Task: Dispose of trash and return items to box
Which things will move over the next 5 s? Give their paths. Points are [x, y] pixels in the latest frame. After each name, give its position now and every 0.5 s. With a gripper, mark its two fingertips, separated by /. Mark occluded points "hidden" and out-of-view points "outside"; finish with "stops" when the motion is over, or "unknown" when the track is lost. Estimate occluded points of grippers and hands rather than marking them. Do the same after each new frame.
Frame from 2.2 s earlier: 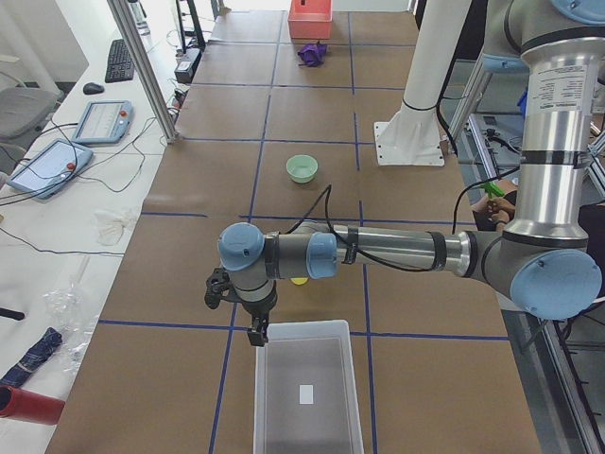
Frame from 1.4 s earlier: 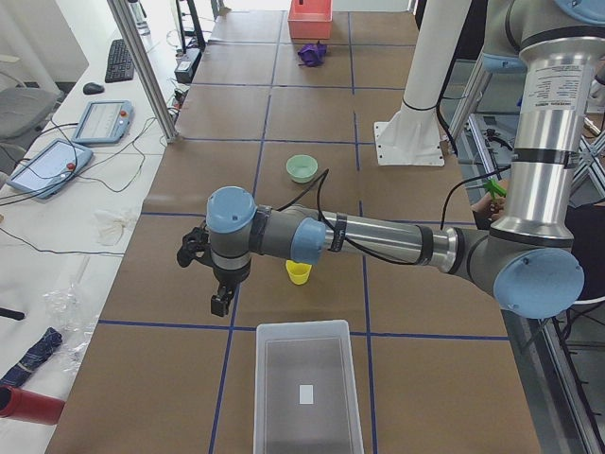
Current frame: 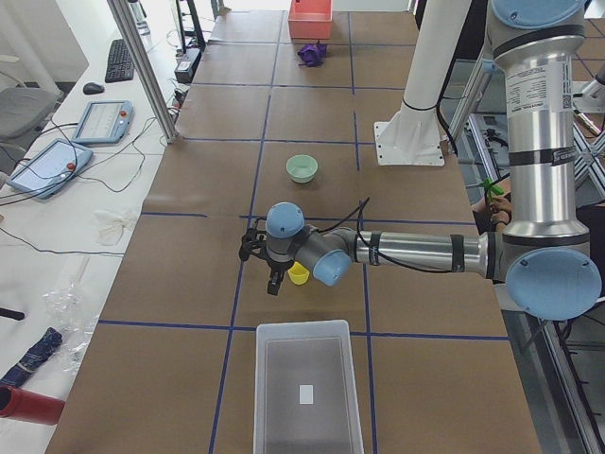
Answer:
yellow cup: [299, 271] [299, 271] [299, 271] [298, 267] [296, 251] [293, 236] [277, 245] [261, 260] [260, 280] [258, 301] [269, 334]
left gripper: [272, 293]/[276, 285] [278, 291]/[282, 283] [284, 288]/[287, 282] [288, 281]/[291, 276] [287, 264]/[290, 259] [286, 247]/[289, 242] [268, 254]/[270, 249] [251, 268]/[254, 263] [248, 289]/[251, 285] [245, 311]/[248, 307] [254, 348]/[258, 342]
right gripper: outside outside outside outside outside [299, 27]/[299, 24] [305, 39]/[305, 35] [310, 50]/[311, 46] [312, 51]/[313, 48] [313, 53]/[315, 50] [311, 40]/[313, 38]

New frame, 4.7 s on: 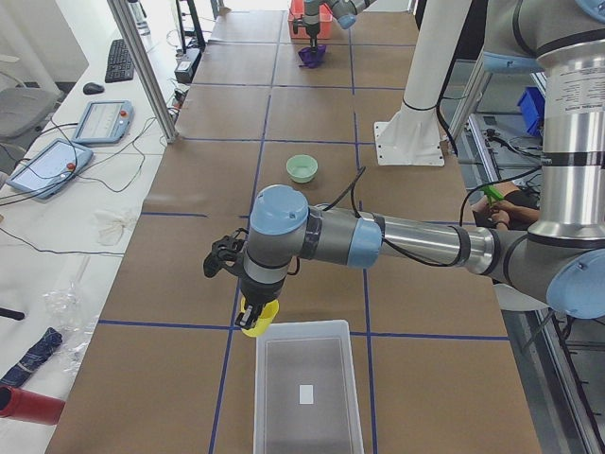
yellow cup: [258, 316] [278, 351] [294, 371] [303, 365] [311, 360] stops
purple cloth: [312, 56] [307, 40] [303, 26] [301, 15] [298, 5] hidden hidden hidden hidden hidden hidden
left gripper: [243, 327]/[248, 322] [264, 366]/[268, 361] [280, 390]/[284, 384] [288, 388]/[292, 382] [295, 386]/[300, 380] [289, 381]/[295, 373] [277, 373]/[283, 364] [274, 332]/[279, 323] [273, 280]/[277, 273] [274, 229]/[277, 224] [290, 211]/[291, 206]
right gripper: [313, 53]/[315, 51] [310, 28]/[312, 27] [308, 12]/[310, 11] outside outside outside outside outside outside outside outside

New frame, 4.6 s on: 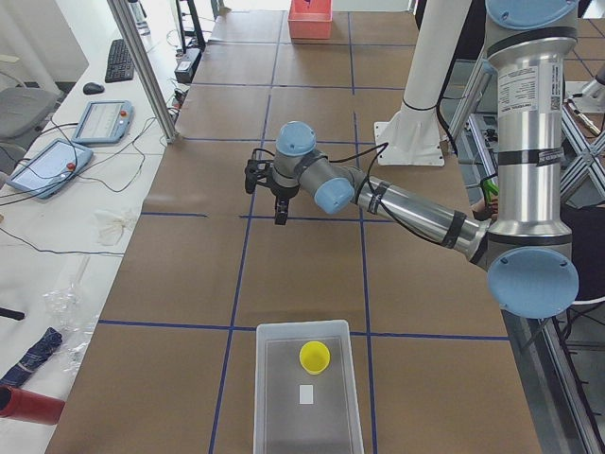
light green bowl: hidden hidden hidden [302, 168] [302, 168] [302, 168] [302, 165] [302, 160] [299, 159] [280, 183] [261, 207]
left gripper: [280, 224]/[282, 219] [292, 208]/[293, 202] [305, 192]/[304, 186] [314, 181]/[312, 175] [313, 183]/[312, 177] [313, 185]/[311, 179] [312, 181]/[310, 176] [309, 174]/[308, 170] [304, 172]/[303, 169] [281, 197]/[281, 193] [258, 221]/[259, 217]

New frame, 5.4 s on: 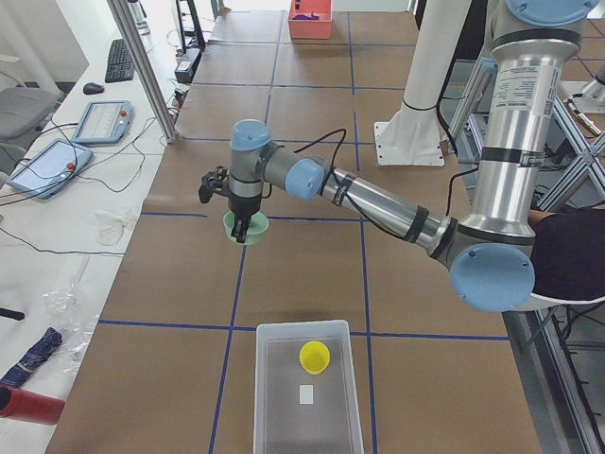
light green bowl: [246, 227] [263, 286] [280, 344] [297, 402] [296, 410] [295, 418] [295, 424] stops
left gripper: [239, 242]/[241, 237] [252, 307]/[255, 302] [266, 372]/[269, 366] [279, 435]/[282, 428] [268, 412]/[272, 404] [257, 389]/[261, 379] [251, 362]/[256, 352] [253, 334]/[257, 325] [242, 331]/[246, 321] [245, 330]/[248, 320] [247, 328]/[251, 319]

